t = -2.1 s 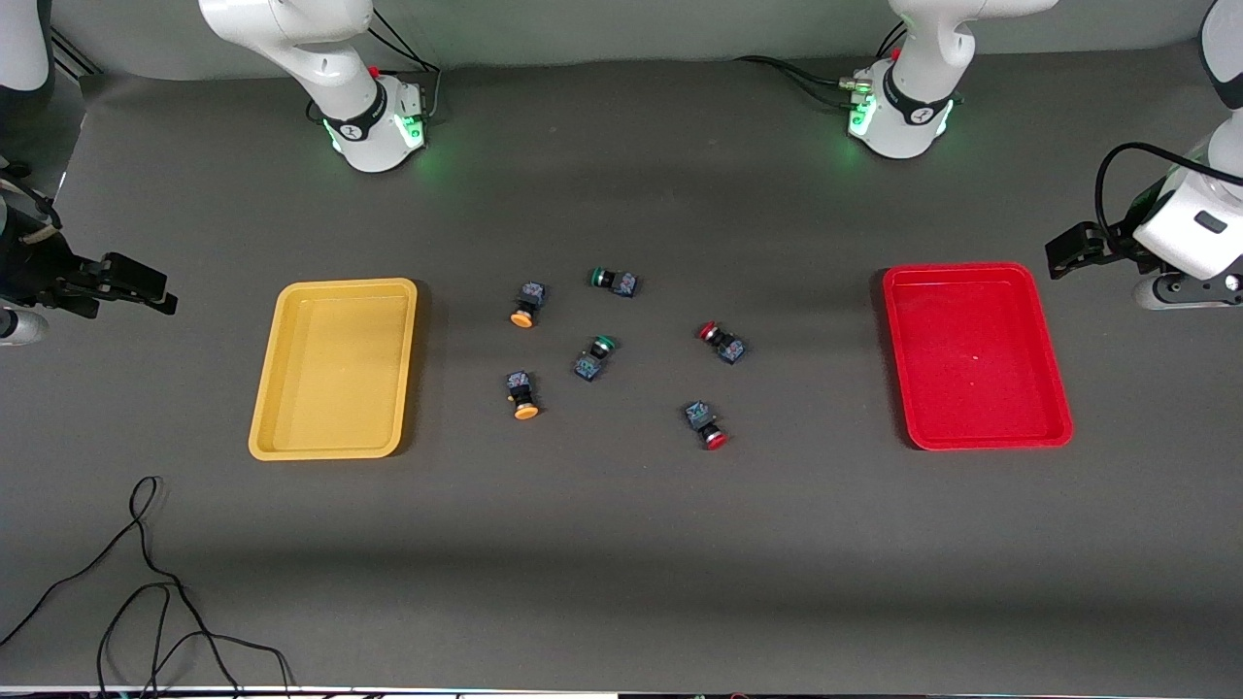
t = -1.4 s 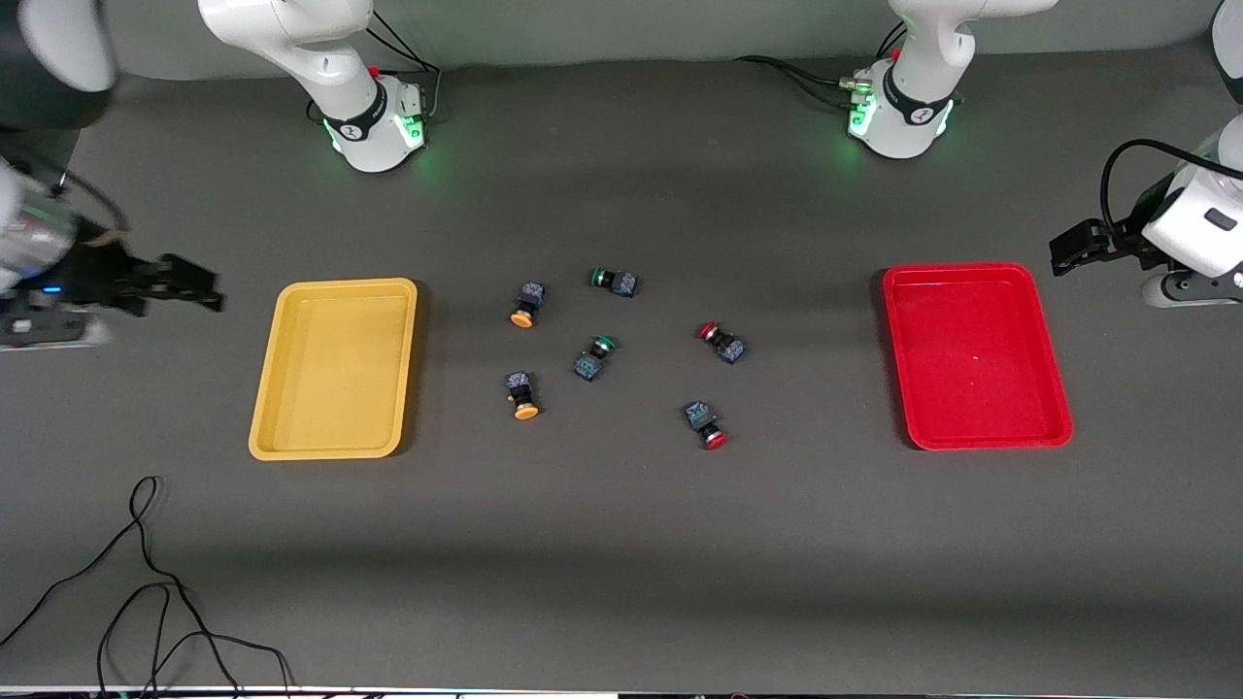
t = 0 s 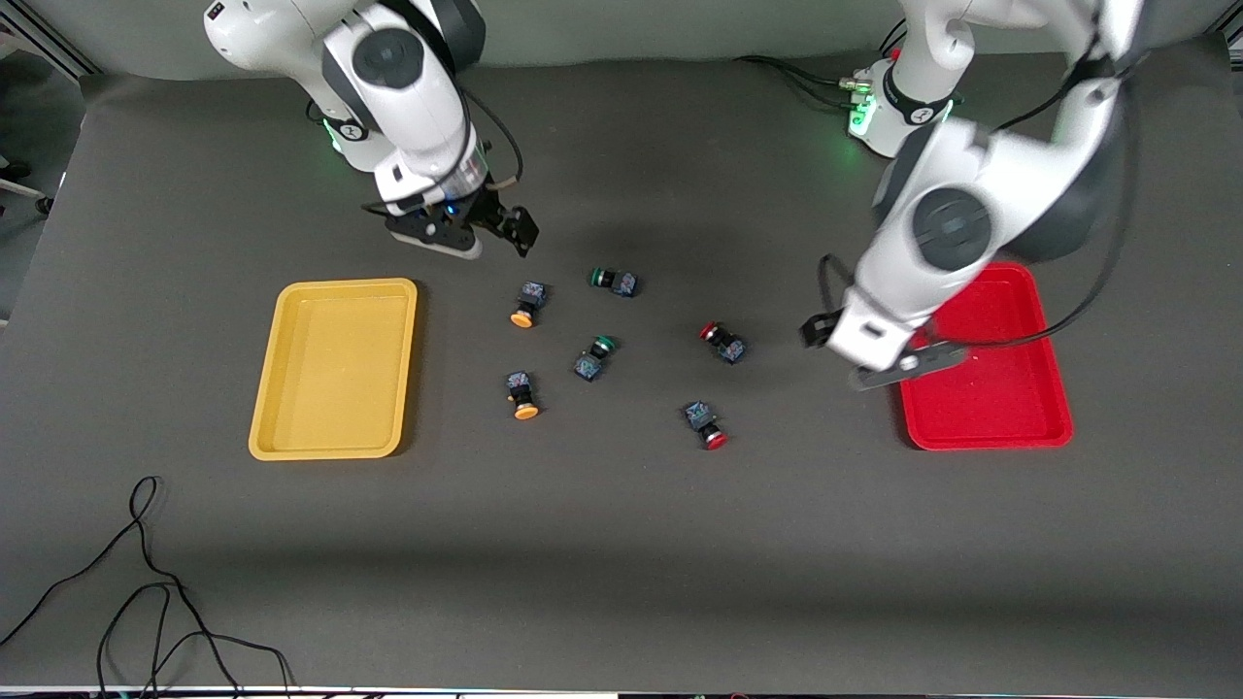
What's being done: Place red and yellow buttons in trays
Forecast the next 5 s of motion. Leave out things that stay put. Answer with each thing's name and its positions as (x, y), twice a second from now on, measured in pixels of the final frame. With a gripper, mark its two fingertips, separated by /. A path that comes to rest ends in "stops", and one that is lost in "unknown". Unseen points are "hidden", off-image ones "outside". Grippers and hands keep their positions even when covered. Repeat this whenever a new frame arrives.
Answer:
yellow push button: (526, 305) (526, 305) (526, 305) (526, 305) (492, 313) (364, 342) (288, 375) (306, 393) (309, 394) hidden (309, 394)
red push button: (723, 342) (723, 342) (723, 342) (723, 342) (788, 339) (907, 340) (956, 344) (956, 346) hidden hidden (956, 346)
robot's left gripper: (819, 342)/(880, 324) (738, 367)/(788, 349) (717, 365)/(758, 346) (714, 352)/(733, 342) (758, 347)/(779, 337) (916, 352)/(940, 346) (947, 344)/(971, 338) (945, 345)/(997, 330) (821, 378)/(874, 352) (710, 439)/(750, 405) (691, 446)/(726, 414)
robot's right gripper: (471, 240)/(523, 254) (495, 290)/(539, 304) (502, 297)/(544, 310) (523, 304)/(542, 309) (513, 294)/(536, 299) (346, 345)/(373, 345) (278, 371)/(300, 370) (296, 394)/(321, 392) (263, 396)/(317, 392) (354, 379)/(412, 368) (463, 384)/(516, 369)

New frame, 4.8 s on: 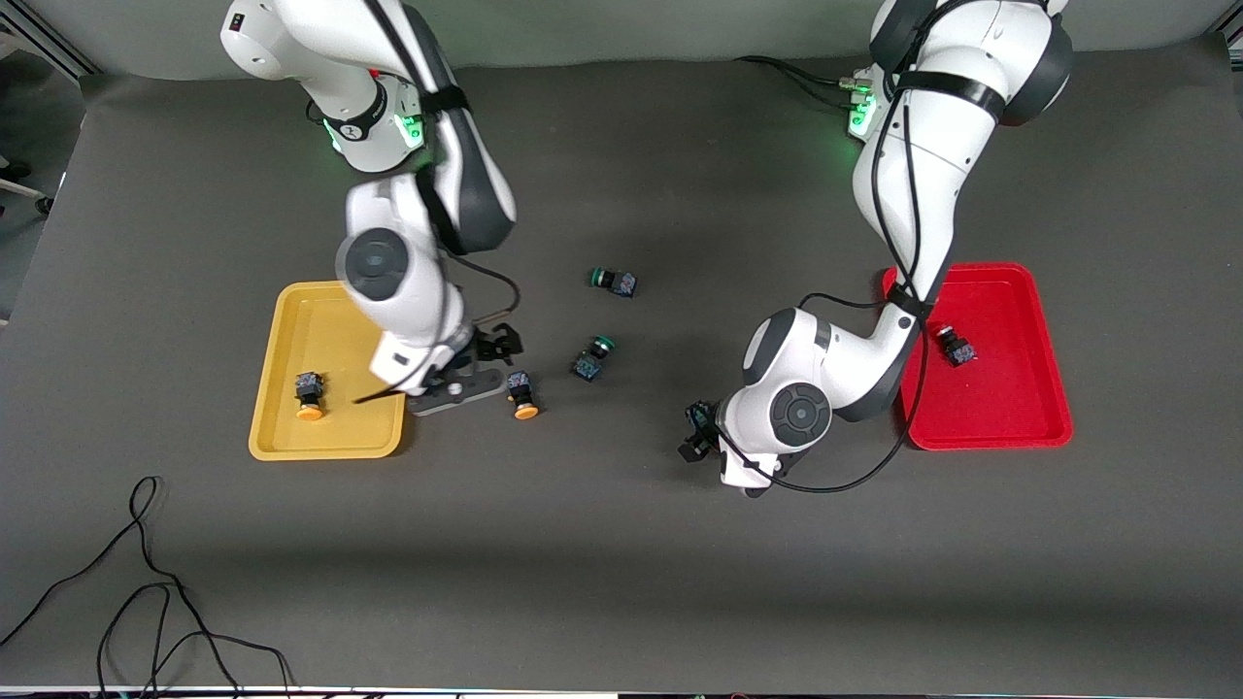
yellow push button: (521, 394) (521, 394) (521, 394) (513, 397) (476, 389) (421, 390) (364, 393) stops
red push button: (705, 423) (707, 426) (803, 389) (954, 357) (1012, 356) (1011, 360) stops
robot's left gripper: (689, 443)/(727, 410) (702, 440)/(717, 426) (788, 409)/(803, 398) (968, 368)/(986, 359) (1025, 369)/(1041, 362) (1013, 369)/(1036, 360) (1046, 370)/(1105, 349) (1041, 301)/(1117, 284) (1074, 263)/(1154, 255) (1083, 264)/(1168, 255) (1096, 265)/(1184, 256)
robot's right gripper: (451, 378)/(506, 362) (487, 376)/(536, 365) (502, 386)/(535, 380) (501, 393)/(522, 389) (473, 374)/(496, 372) (340, 368)/(366, 368) (339, 384)/(360, 383) (333, 395)/(368, 393) (287, 386)/(344, 381) (256, 364)/(321, 358) (201, 354)/(269, 348)

